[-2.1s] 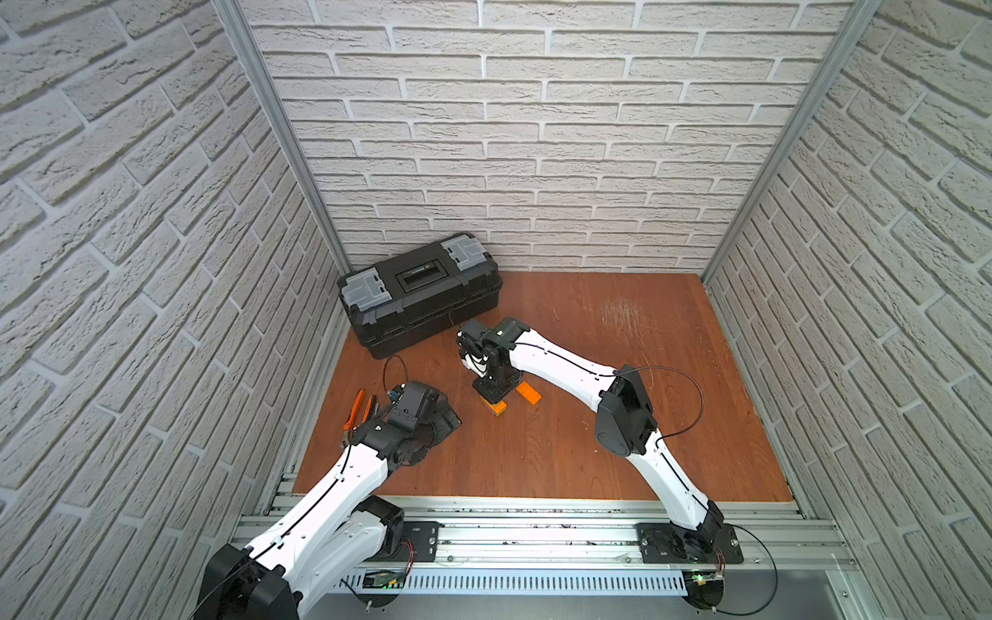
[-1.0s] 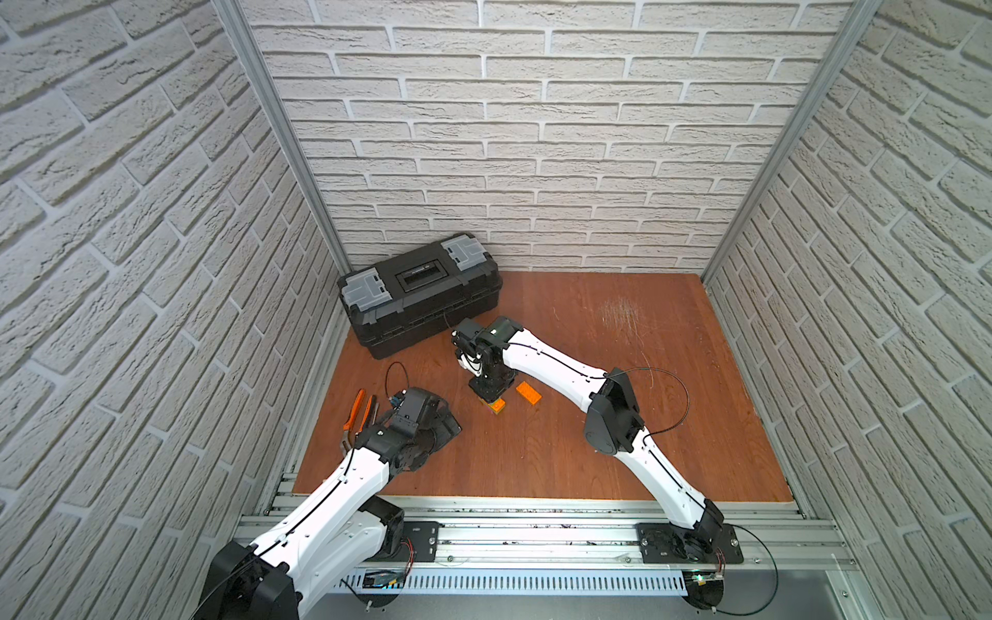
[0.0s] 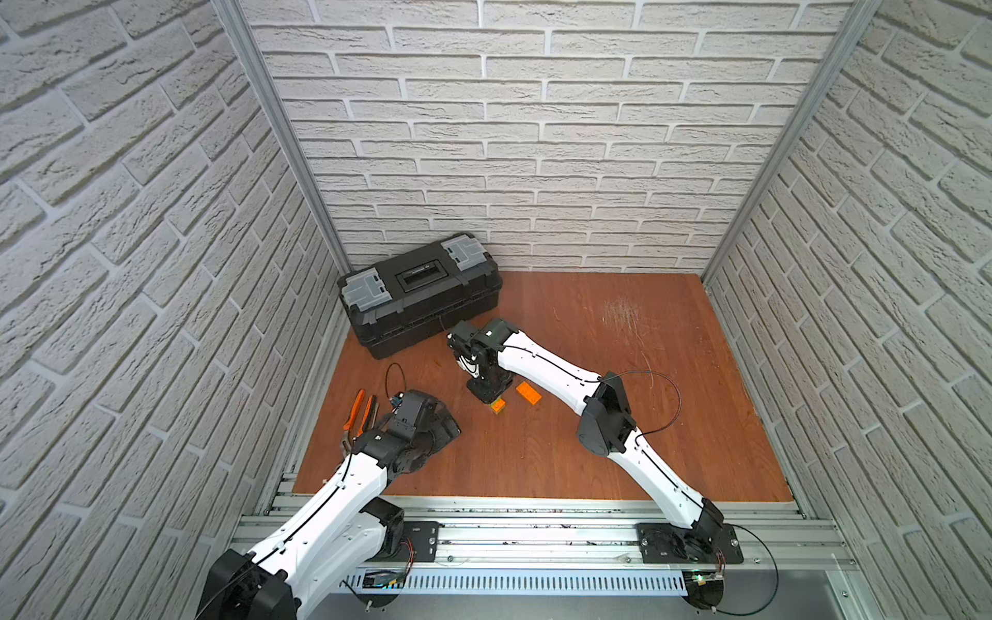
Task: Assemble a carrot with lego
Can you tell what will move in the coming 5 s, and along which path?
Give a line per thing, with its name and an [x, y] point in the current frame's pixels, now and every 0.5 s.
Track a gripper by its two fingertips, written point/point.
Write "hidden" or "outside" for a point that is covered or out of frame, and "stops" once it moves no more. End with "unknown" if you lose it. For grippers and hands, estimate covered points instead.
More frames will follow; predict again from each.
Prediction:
orange and green lego piece: [491, 401] [491, 401] [495, 404] [513, 416] [532, 432] stops
robot's right gripper: [491, 401]/[499, 393] [492, 402]/[500, 395] [491, 403]/[500, 396] [511, 417]/[519, 409] [532, 438]/[541, 430] [526, 443]/[545, 428] [523, 388]/[541, 373] [523, 396]/[541, 381] [521, 400]/[538, 387] [525, 395]/[535, 388] [533, 390]/[541, 384]

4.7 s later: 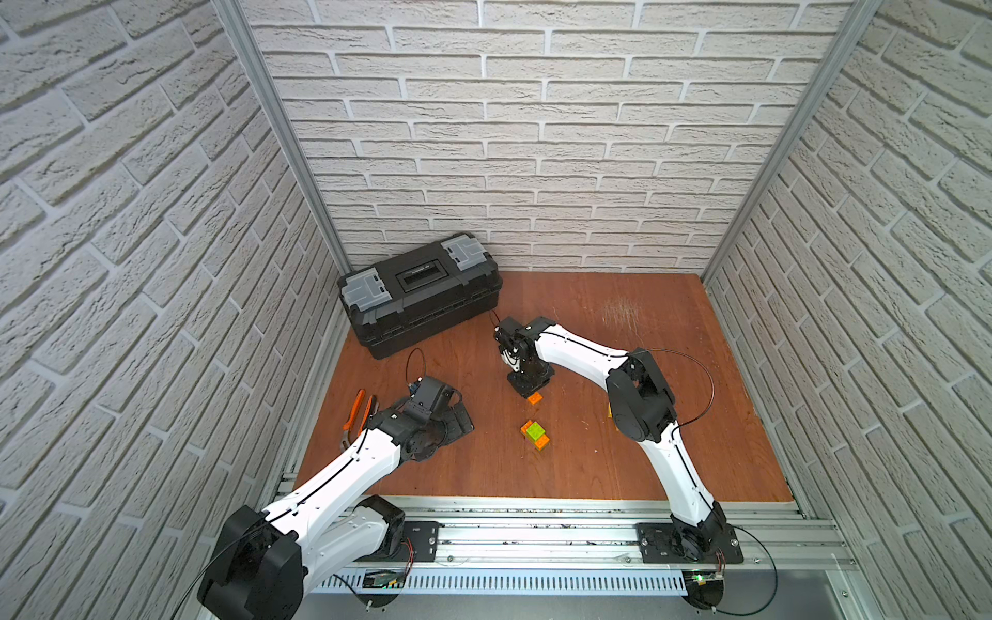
orange lego brick: [529, 392] [542, 392] [546, 407] [540, 420] [538, 427] stops
robot's left gripper: [434, 442]/[469, 422] [442, 434]/[477, 416] [450, 430]/[485, 413] [450, 430]/[485, 413] [449, 429]/[483, 411] [447, 431]/[482, 413] [447, 431]/[482, 413] [447, 432]/[482, 414] [444, 430]/[480, 415] [485, 379]/[505, 416] [537, 371]/[534, 408]
robot's right gripper: [527, 394]/[534, 389] [540, 379]/[548, 373] [542, 411]/[551, 405] [533, 422]/[542, 414] [533, 429]/[541, 422] [531, 433]/[539, 425] [531, 434]/[539, 427] [528, 437]/[540, 427] [523, 424]/[543, 409] [597, 393]/[624, 381] [630, 410]/[657, 399]

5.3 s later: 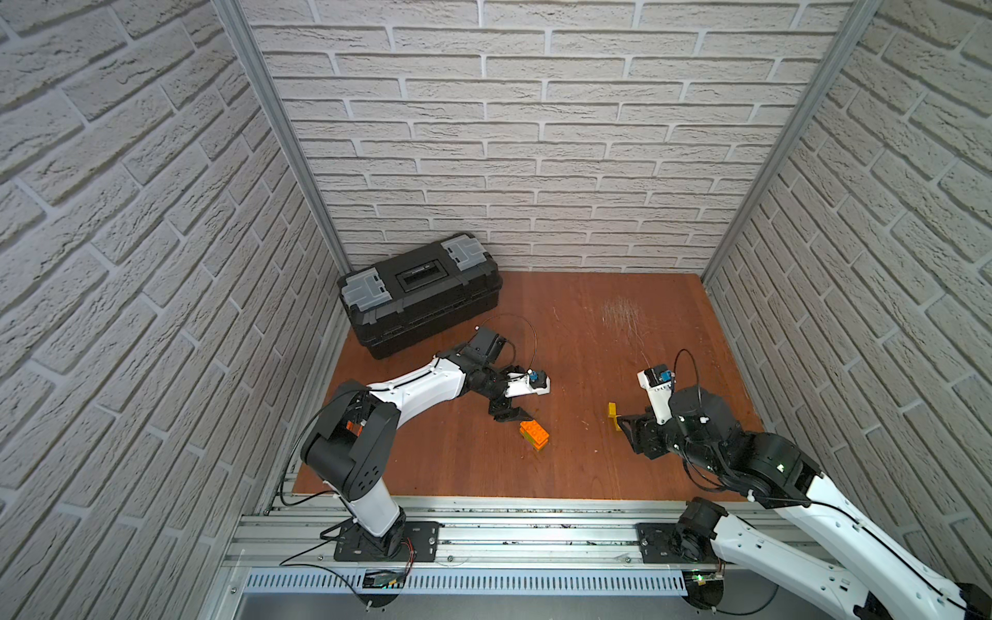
robot's left gripper: [533, 391]/[531, 419] [529, 374]/[536, 396] [501, 348]/[524, 374] [433, 355]/[474, 371] [424, 373]/[465, 385] [422, 381]/[463, 391] [421, 384]/[461, 395] [432, 385]/[471, 404] [441, 382]/[476, 415] [454, 395]/[481, 438] [457, 405]/[481, 451]
robot's right gripper: [619, 419]/[645, 410] [608, 421]/[633, 412] [569, 430]/[602, 422] [522, 435]/[554, 428] [510, 434]/[538, 429] [518, 436]/[533, 432] [519, 443]/[529, 435] [542, 454]/[547, 441] stops

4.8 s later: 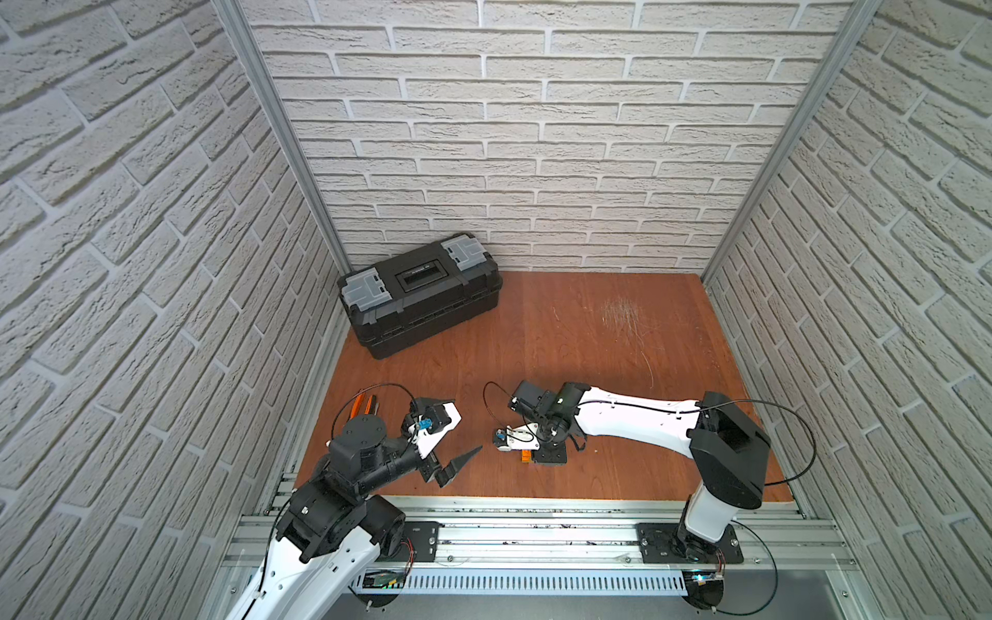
robot's left gripper: [456, 402]/[481, 447] [457, 407]/[480, 452] [459, 408]/[481, 452] [493, 413]/[504, 451] [528, 414]/[537, 450] [534, 420]/[544, 453] [538, 430]/[546, 460] [541, 437]/[547, 463] stops
robot's right gripper: [540, 459]/[539, 446] [545, 459]/[544, 446] [545, 451]/[546, 425] [567, 410]/[579, 385] [593, 402]/[620, 385] [595, 412]/[621, 397] [600, 416]/[626, 403] [601, 420]/[627, 407] [599, 421]/[626, 408] [598, 422]/[625, 409] [607, 412]/[637, 403]

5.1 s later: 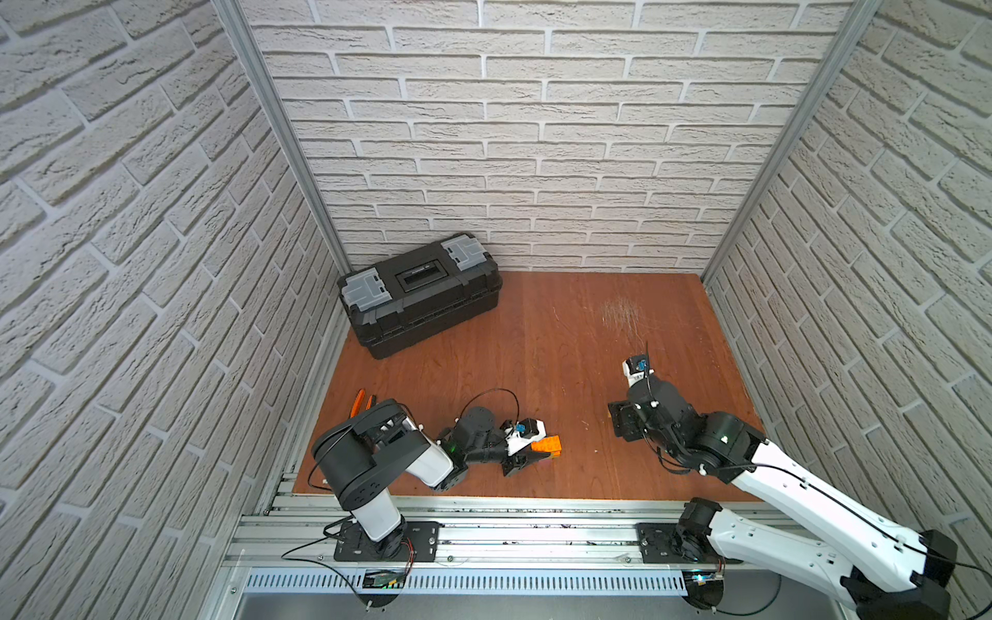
small yellow lego brick: hidden hidden hidden hidden [618, 423] [618, 423] hidden [587, 431] hidden hidden hidden
robot's right gripper: [610, 406]/[642, 398] [614, 412]/[638, 410] [613, 435]/[632, 435] [616, 424]/[629, 423] [616, 423]/[626, 422] [617, 422]/[623, 422] [617, 408]/[623, 408] [581, 429]/[587, 429] [565, 437]/[571, 436] stops

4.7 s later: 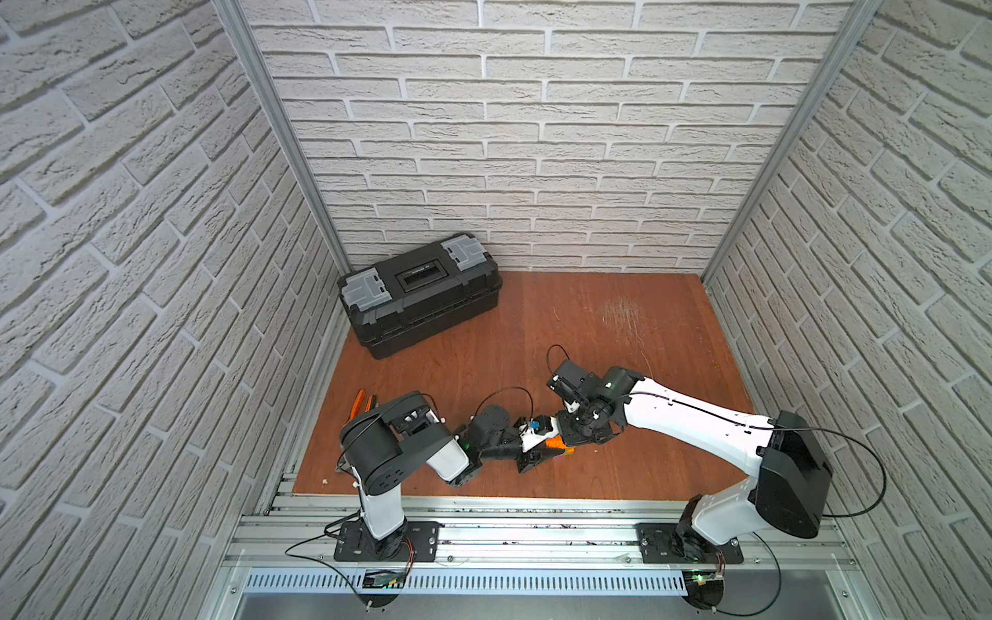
robot's left gripper: [559, 438]/[563, 453] [560, 438]/[563, 453] [561, 438]/[565, 453] [562, 438]/[565, 453] [562, 438]/[566, 454] [562, 438]/[566, 454] [563, 439]/[567, 454] [566, 441]/[570, 456] [563, 442]/[568, 464] [552, 414]/[567, 455] [504, 313]/[545, 331]
robot's right gripper: [567, 438]/[573, 437] [568, 438]/[573, 437] [568, 437]/[574, 436] [571, 436]/[577, 435] [572, 437]/[578, 436] [571, 437]/[577, 436] [572, 438]/[578, 437] [570, 439]/[588, 436] [582, 411]/[615, 404] [612, 405]/[651, 401] [648, 389]/[692, 393]

